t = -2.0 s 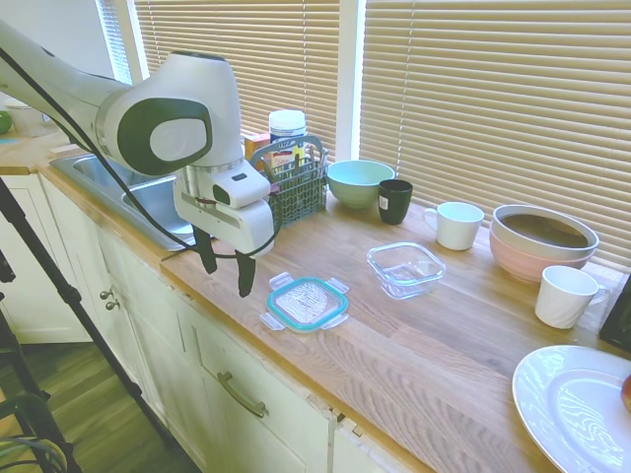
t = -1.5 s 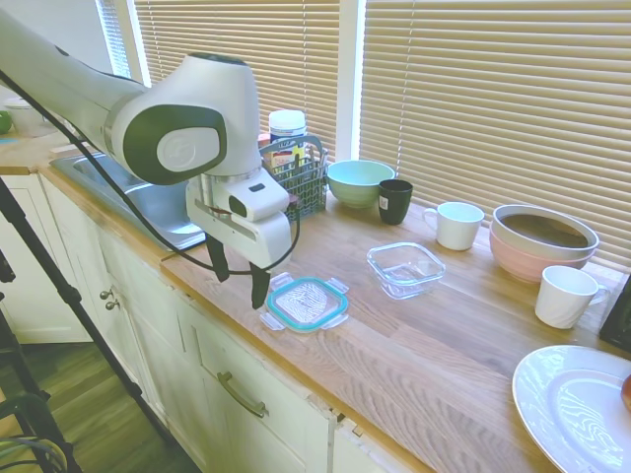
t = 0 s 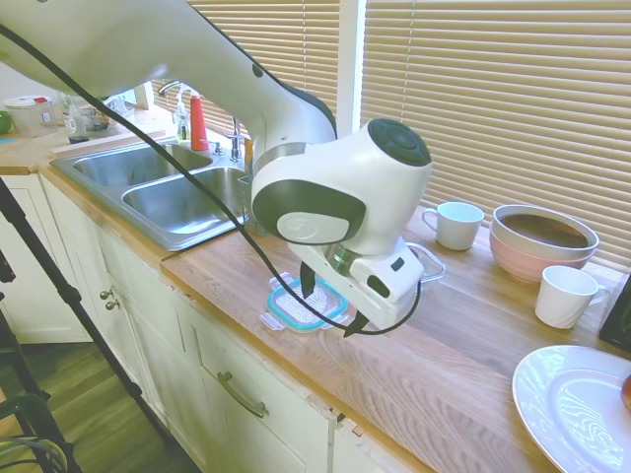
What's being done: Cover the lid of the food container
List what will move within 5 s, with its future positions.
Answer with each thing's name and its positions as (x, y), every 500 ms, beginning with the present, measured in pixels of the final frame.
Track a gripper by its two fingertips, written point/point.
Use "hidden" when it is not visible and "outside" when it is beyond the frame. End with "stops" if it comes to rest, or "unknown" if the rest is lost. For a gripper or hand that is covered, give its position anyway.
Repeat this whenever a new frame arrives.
clear lid with teal rim: (307, 303) (307, 303) (307, 303) (305, 301) (304, 301) (301, 299) (297, 297) (293, 297) (291, 297) (309, 294) (331, 291)
gripper: (345, 327)/(310, 294) (344, 330)/(311, 297) (347, 324)/(315, 292) (340, 318)/(309, 287) (342, 323)/(312, 290) (337, 326)/(317, 303) (327, 319)/(320, 311) (325, 312)/(325, 311) (323, 290)/(323, 290) (321, 261)/(321, 261) (334, 249)/(334, 249)

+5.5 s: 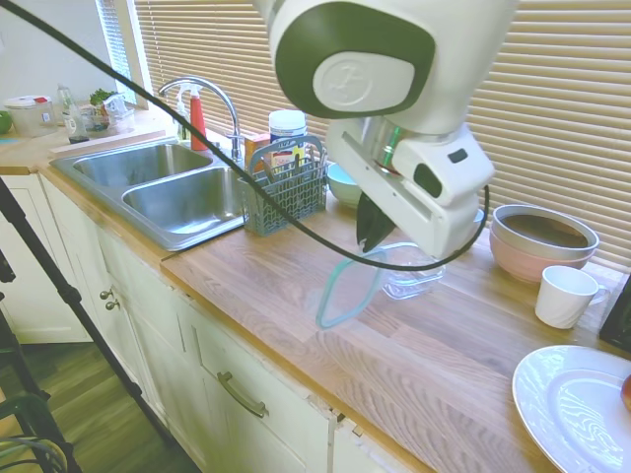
clear lid with teal rim: (351, 289) (404, 267) (422, 257) (421, 250) (418, 248) (430, 251) (430, 245) (417, 239) (417, 243) (415, 244) (407, 245)
gripper: (370, 245)/(370, 245) (420, 227)/(420, 227) (441, 213)/(441, 213) (439, 207)/(439, 207) (434, 203)/(434, 203) (446, 207)/(446, 207) (446, 200)/(446, 200) (422, 193)/(422, 193) (415, 197)/(415, 197) (406, 201)/(406, 201) (389, 209)/(389, 209)

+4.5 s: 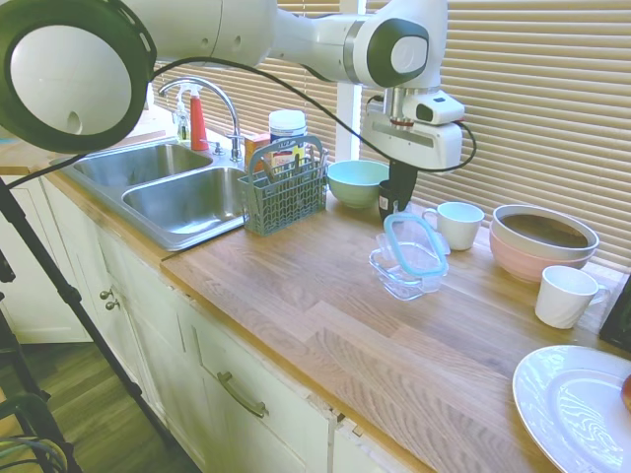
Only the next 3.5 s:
clear lid with teal rim: (415, 244) (408, 246) (422, 255) (429, 261) (437, 267) stops
square glass food container: (408, 272) (408, 270) (421, 273) (428, 275) (435, 279) stops
gripper: (404, 202)/(404, 202) (389, 210)/(389, 210) (397, 220)/(397, 220) (403, 227)/(403, 227) (409, 238)/(409, 238) stops

